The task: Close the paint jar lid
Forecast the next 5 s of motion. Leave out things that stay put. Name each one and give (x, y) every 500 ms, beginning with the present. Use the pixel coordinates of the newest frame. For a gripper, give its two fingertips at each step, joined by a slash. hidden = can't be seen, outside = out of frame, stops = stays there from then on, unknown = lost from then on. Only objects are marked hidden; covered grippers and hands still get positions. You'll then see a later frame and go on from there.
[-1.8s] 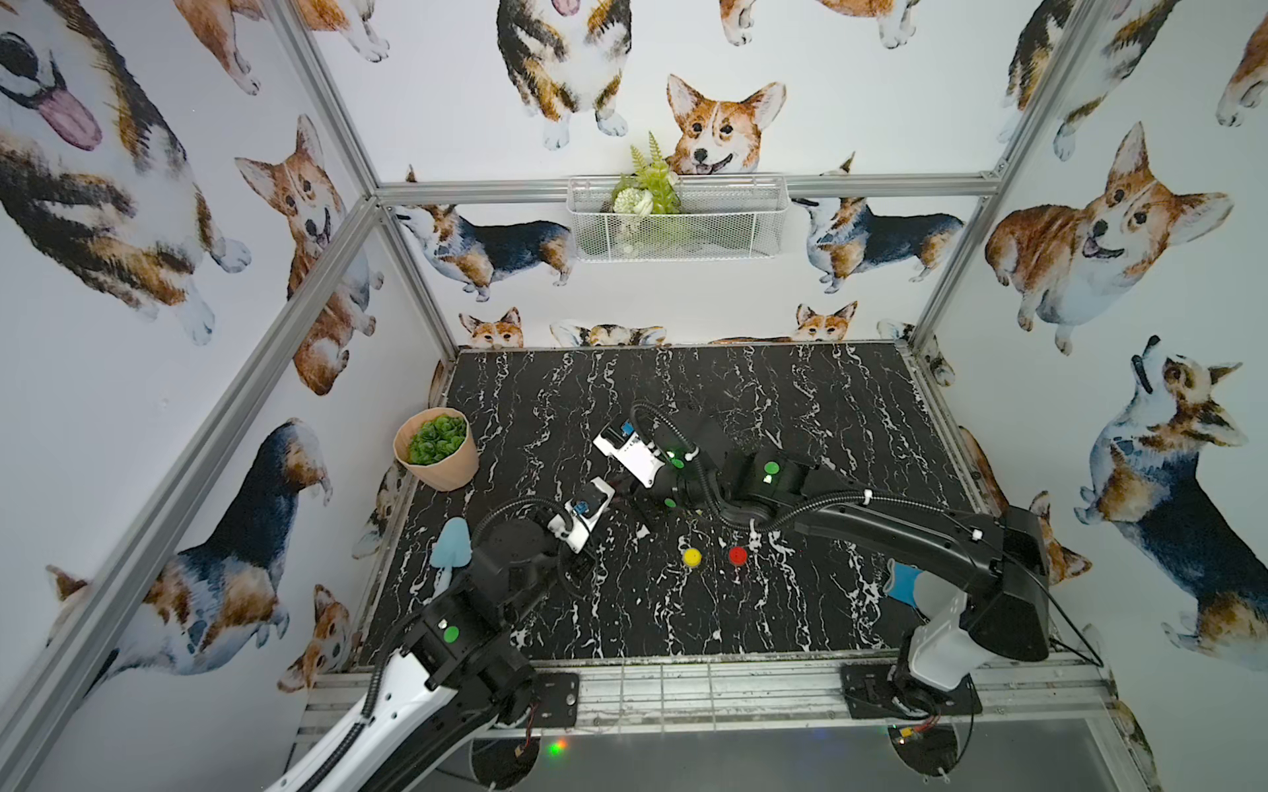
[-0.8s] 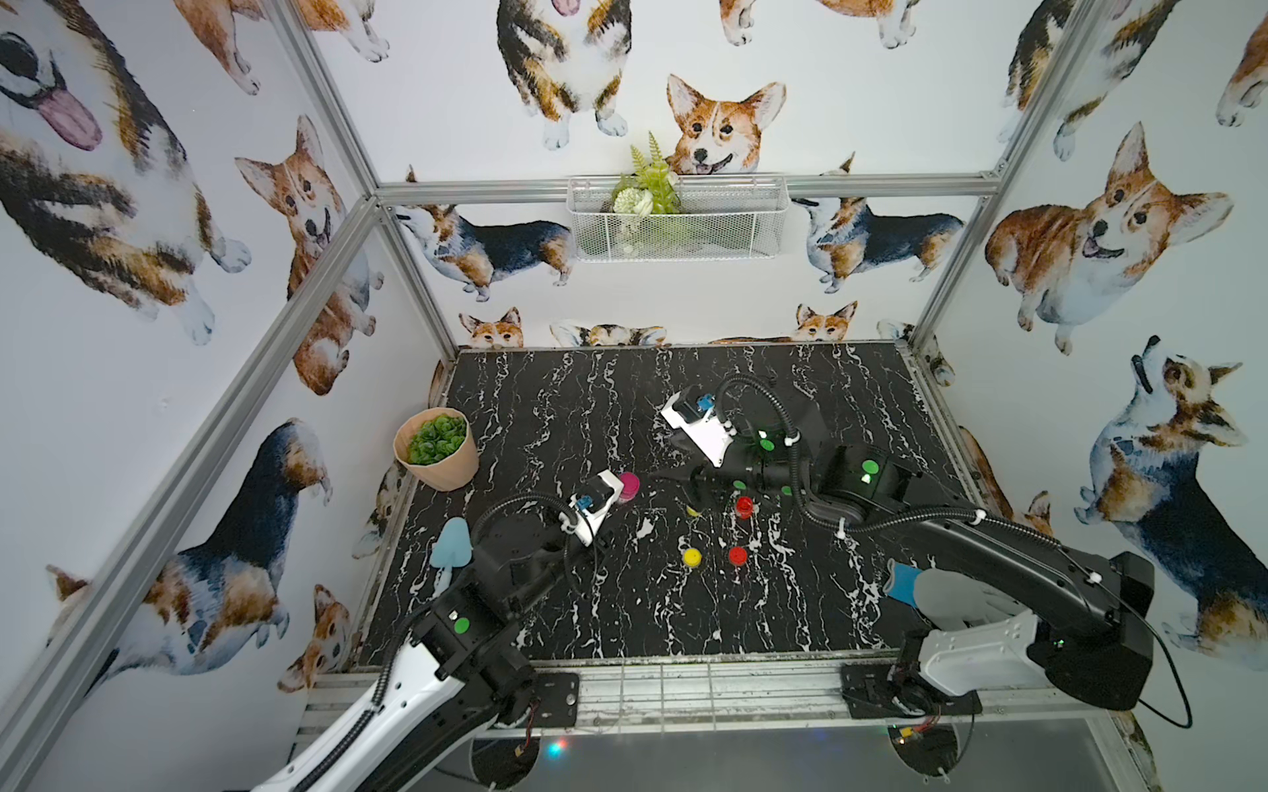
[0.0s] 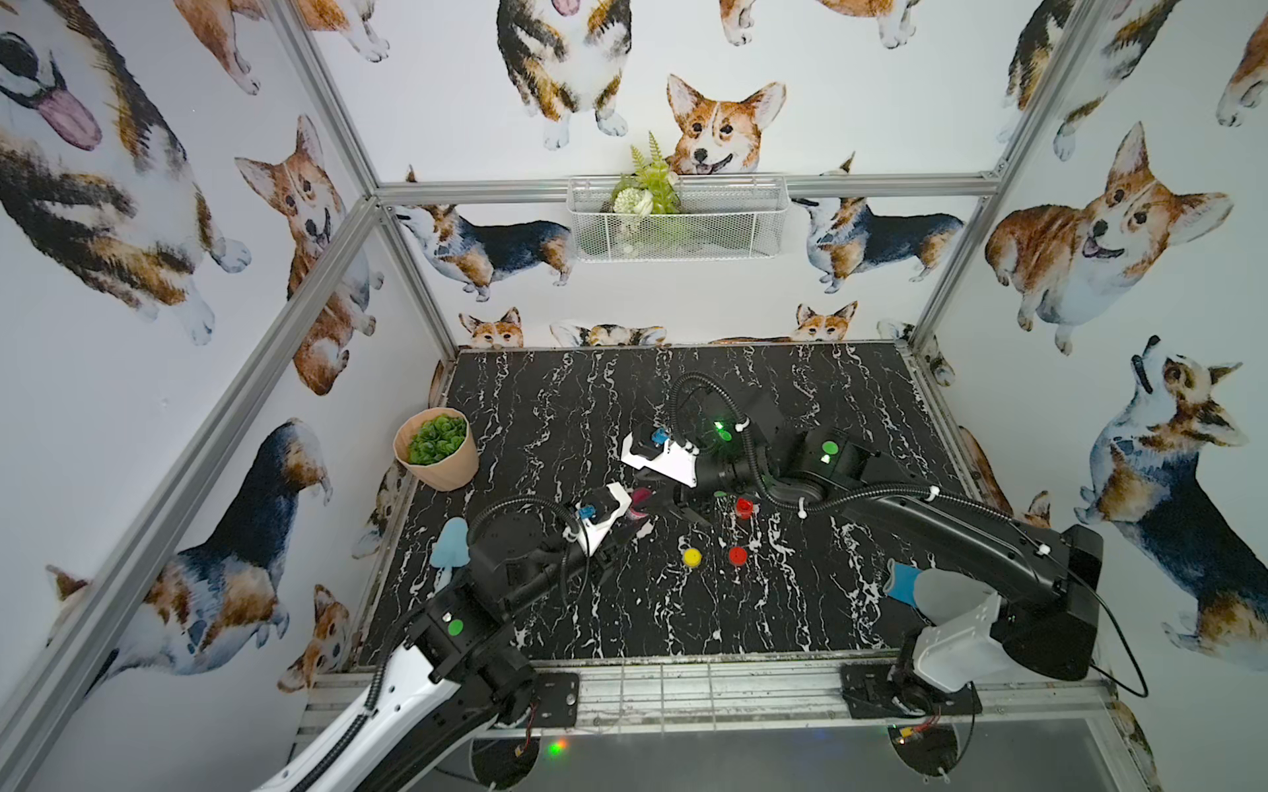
magenta paint jar: (638, 503) (636, 501) (624, 492) (612, 483) (605, 477) (607, 476) (627, 492) (642, 509) (643, 513) (638, 509) (624, 490)
left gripper: (626, 499)/(642, 517) (624, 499)/(640, 517) (612, 491)/(629, 506) (600, 482)/(619, 495) (593, 477)/(613, 489) (595, 477)/(615, 489) (615, 491)/(633, 507) (630, 506)/(645, 525) (632, 509)/(646, 529) (627, 505)/(642, 524) (612, 489)/(630, 504)
right gripper: (638, 509)/(642, 481) (636, 507)/(642, 487) (623, 498)/(631, 479) (610, 489)/(621, 470) (604, 489)/(617, 469) (609, 503)/(623, 478) (641, 506)/(650, 479) (656, 510)/(657, 481) (648, 516)/(648, 487) (640, 516)/(642, 491) (623, 499)/(630, 479)

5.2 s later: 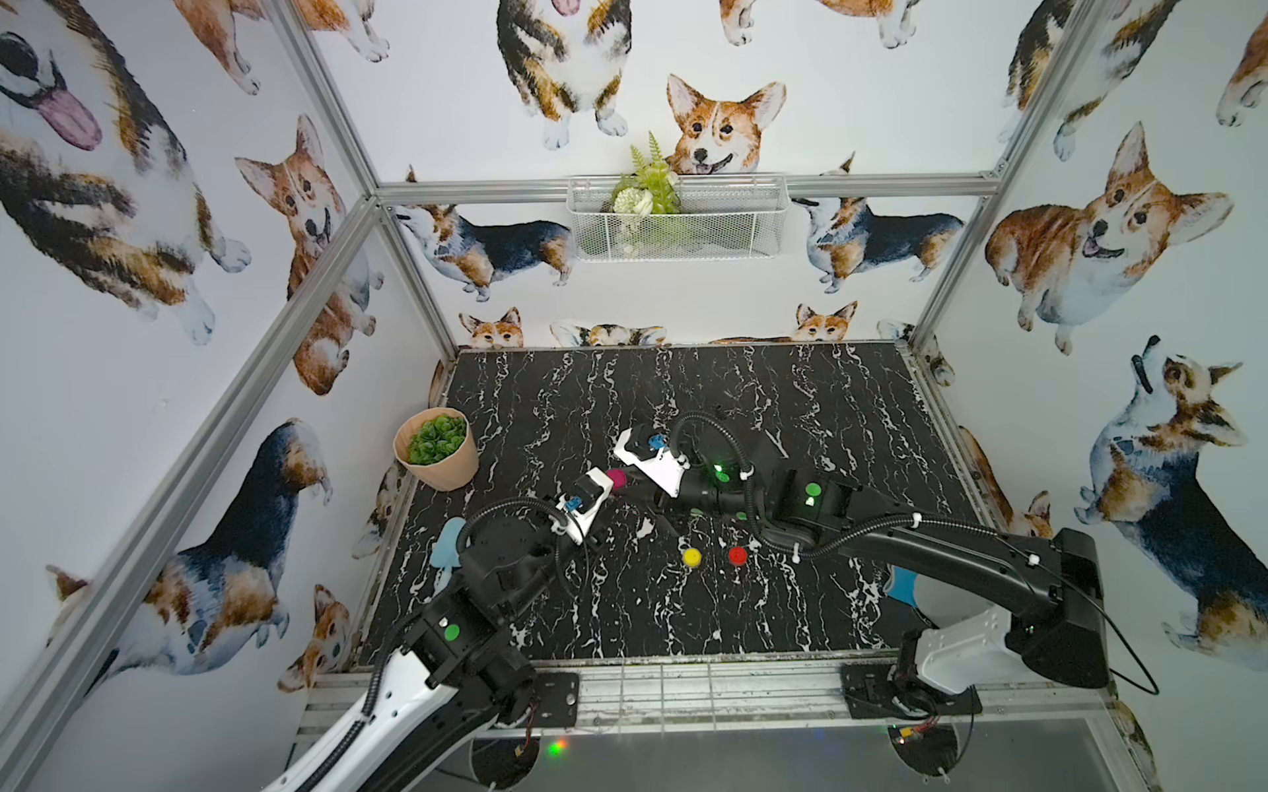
magenta paint jar: (616, 479) (608, 471) (626, 473) (628, 473) (630, 471) (642, 455) (711, 432) hidden hidden hidden hidden
left gripper: (604, 479)/(624, 493) (596, 473)/(616, 485) (614, 473)/(632, 487) (616, 473)/(634, 487) (612, 471)/(636, 491) (602, 475)/(638, 501) (598, 477)/(636, 501) (616, 505)/(644, 525) (624, 489)/(634, 521) stops
right gripper: (614, 489)/(624, 469) (610, 493)/(624, 465) (628, 489)/(640, 463) (624, 481)/(636, 463) (624, 479)/(638, 461) (636, 465)/(648, 447) (703, 442)/(717, 424) (802, 465)/(804, 444) (796, 457)/(796, 436) (788, 472)/(790, 452) (786, 478)/(788, 455)

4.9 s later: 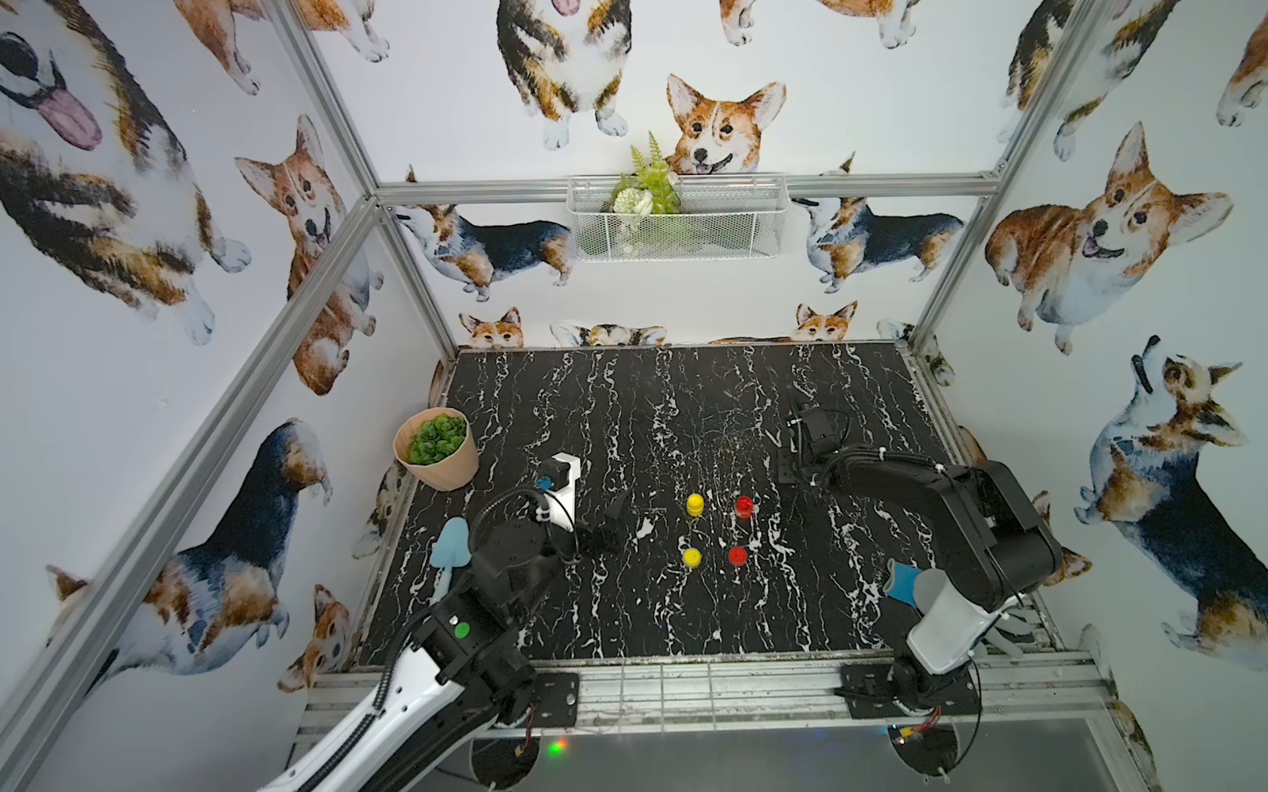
yellow paint jar: (695, 505) (695, 505) (695, 505) (695, 505) hidden hidden hidden hidden hidden (685, 489) (664, 492)
left gripper: (624, 493)/(634, 527) (624, 493)/(634, 527) (624, 492)/(634, 525) (622, 503)/(633, 534) (607, 529)/(615, 558) (600, 541)/(605, 570) (600, 541)/(606, 570) (600, 541)/(606, 570) (600, 541)/(606, 570) (610, 529)/(625, 555) (616, 513)/(638, 536)
right gripper: (787, 477)/(789, 455) (785, 480)/(787, 453) (783, 479)/(785, 449) (756, 493)/(761, 465) (708, 514)/(716, 489) (686, 520)/(700, 496) (685, 518)/(703, 496) (687, 515)/(702, 499) (688, 515)/(701, 499) (680, 500)/(692, 482) (661, 500)/(673, 484)

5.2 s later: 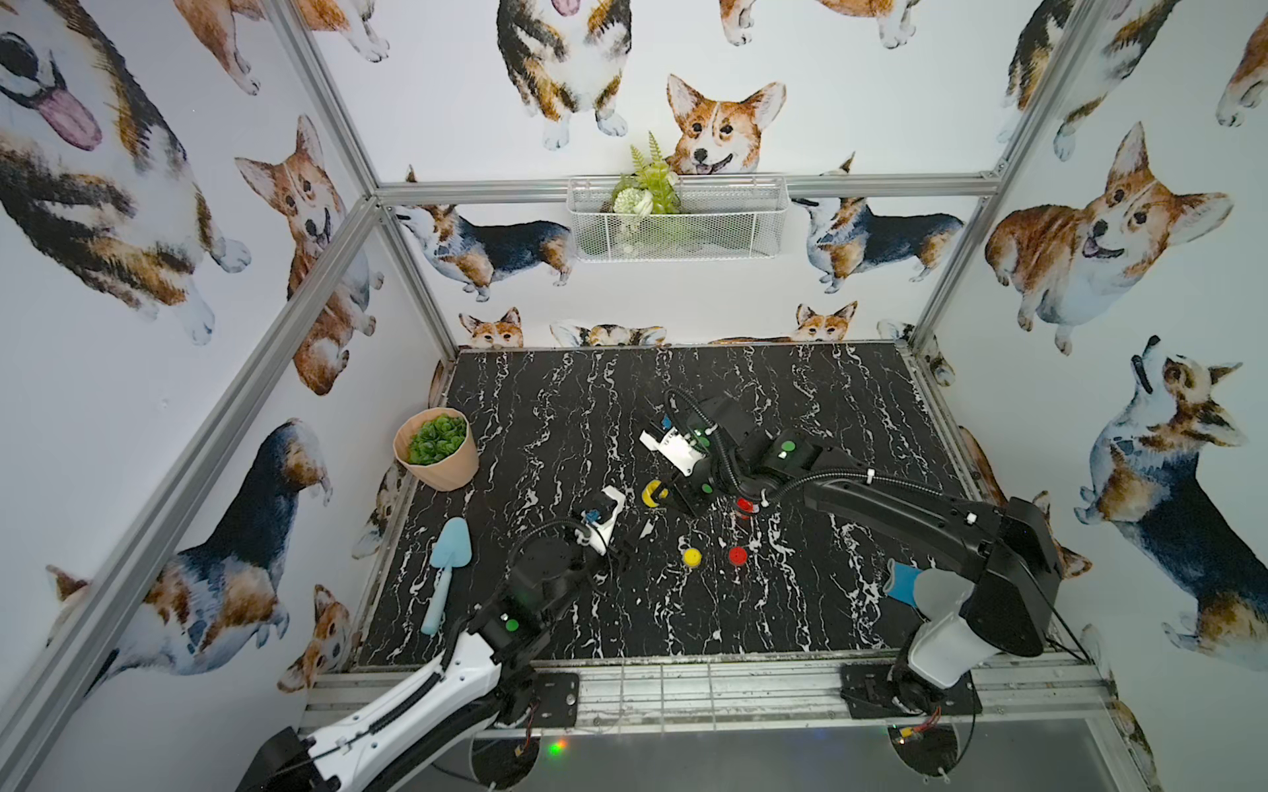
yellow paint jar: (654, 493) (644, 497) (640, 499) (640, 499) (639, 499) (638, 499) (636, 499) (629, 497) (617, 493) (595, 489) (596, 491)
left gripper: (618, 505)/(644, 527) (624, 497)/(650, 521) (627, 496)/(649, 516) (629, 497)/(647, 514) (629, 497)/(645, 513) (628, 497)/(644, 513) (626, 498)/(642, 513) (617, 497)/(635, 511) (605, 493)/(623, 507) (583, 491)/(602, 503) (584, 493)/(604, 505)
right gripper: (652, 501)/(664, 485) (642, 505)/(654, 489) (639, 507)/(650, 489) (640, 507)/(650, 489) (639, 507)/(650, 489) (638, 508)/(649, 488) (638, 510)/(648, 485) (659, 524)/(669, 497) (706, 556)/(716, 532) (685, 572)/(696, 548) (685, 570)/(697, 549)

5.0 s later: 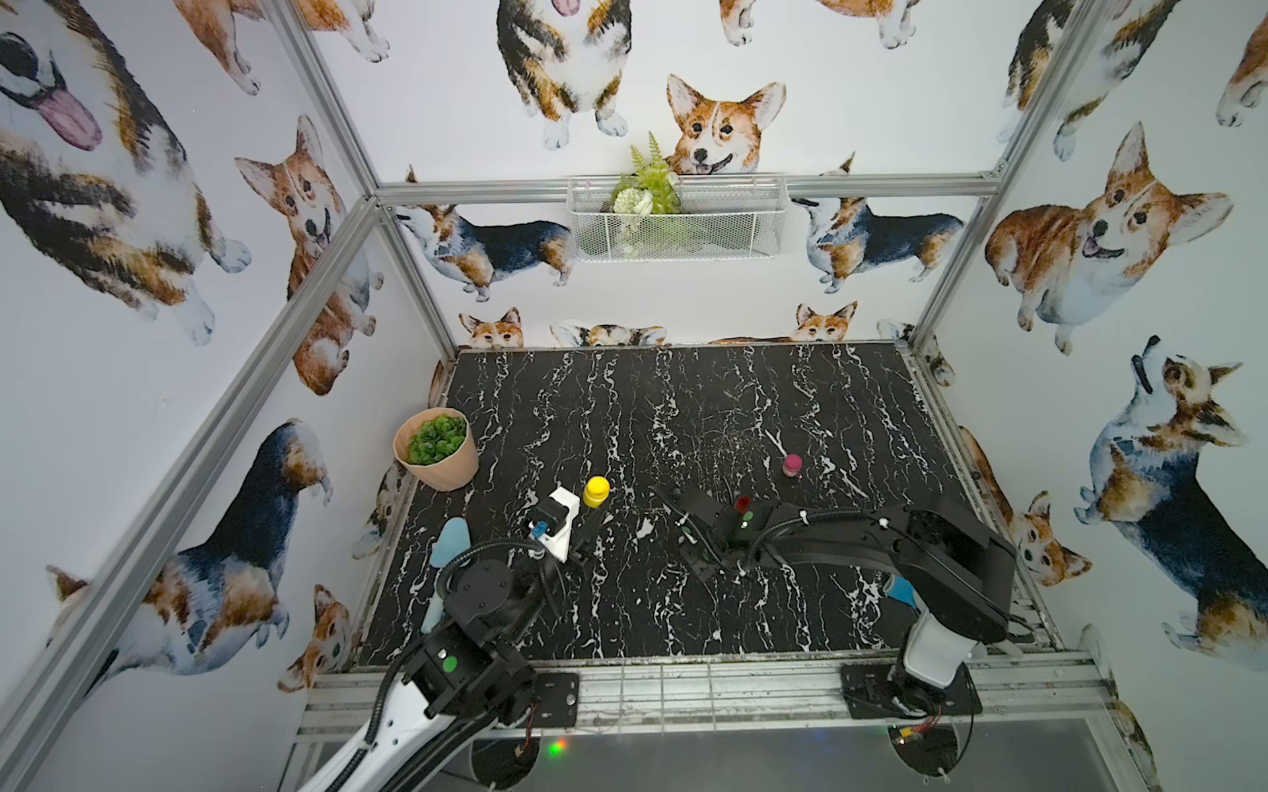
yellow paint jar: (596, 491) (595, 491) (597, 491) (604, 495) (629, 504) (640, 507) (640, 507) (640, 507) (638, 509) (628, 507) (620, 504)
yellow jar lid: hidden hidden hidden hidden (681, 487) (662, 497) (653, 499) (648, 501) (642, 503) (632, 501) (625, 498)
left gripper: (584, 493)/(604, 505) (583, 493)/(603, 505) (585, 493)/(605, 505) (592, 497)/(611, 509) (617, 503)/(634, 518) (628, 503)/(644, 521) (628, 503)/(644, 521) (628, 505)/(644, 521) (626, 505)/(642, 523) (616, 505)/(632, 521) (608, 502)/(625, 517)
right gripper: (685, 570)/(697, 548) (685, 568)/(697, 550) (686, 565)/(698, 550) (687, 548)/(699, 533) (676, 495)/(687, 480) (658, 505)/(668, 489) (649, 507)/(659, 491) (644, 509)/(654, 493) (640, 511)/(646, 493) (630, 509)/(638, 491) (622, 506)/(631, 488)

